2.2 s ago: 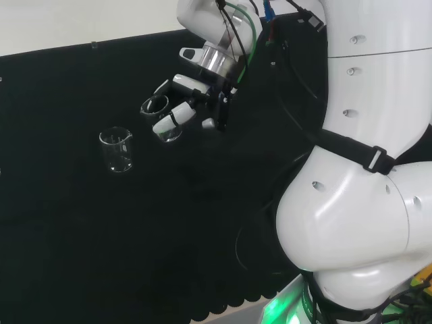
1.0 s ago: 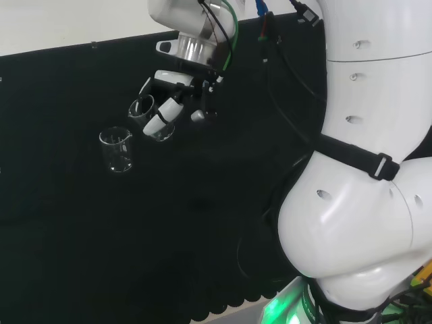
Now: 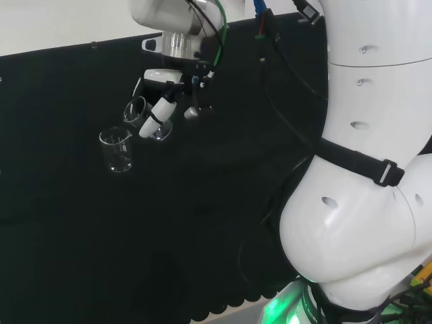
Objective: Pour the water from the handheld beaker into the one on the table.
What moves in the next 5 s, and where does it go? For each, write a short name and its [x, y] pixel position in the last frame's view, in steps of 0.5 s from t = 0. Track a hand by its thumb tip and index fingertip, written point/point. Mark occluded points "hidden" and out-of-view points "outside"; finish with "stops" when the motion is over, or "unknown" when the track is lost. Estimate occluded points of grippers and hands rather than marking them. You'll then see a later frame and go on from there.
clear glass beaker: [148, 119] [146, 120] [145, 120] [144, 120] [143, 120] [142, 120] [141, 122] [141, 122] [140, 121] stops
black and white robot hand: [142, 135]/[131, 111] [141, 137]/[129, 113] [139, 138]/[128, 113] [138, 138]/[126, 113] [137, 137]/[125, 113] stops

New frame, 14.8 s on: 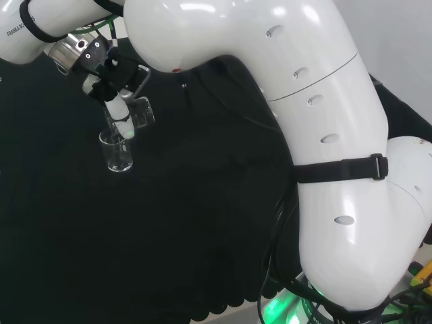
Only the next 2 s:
clear glass beaker: [130, 115] [130, 115] [128, 113] [128, 110] [130, 106]
black and white robot hand: [129, 137]/[117, 113] [129, 137]/[117, 113] [127, 136]/[115, 111] [126, 132]/[114, 107] [127, 127]/[115, 102]

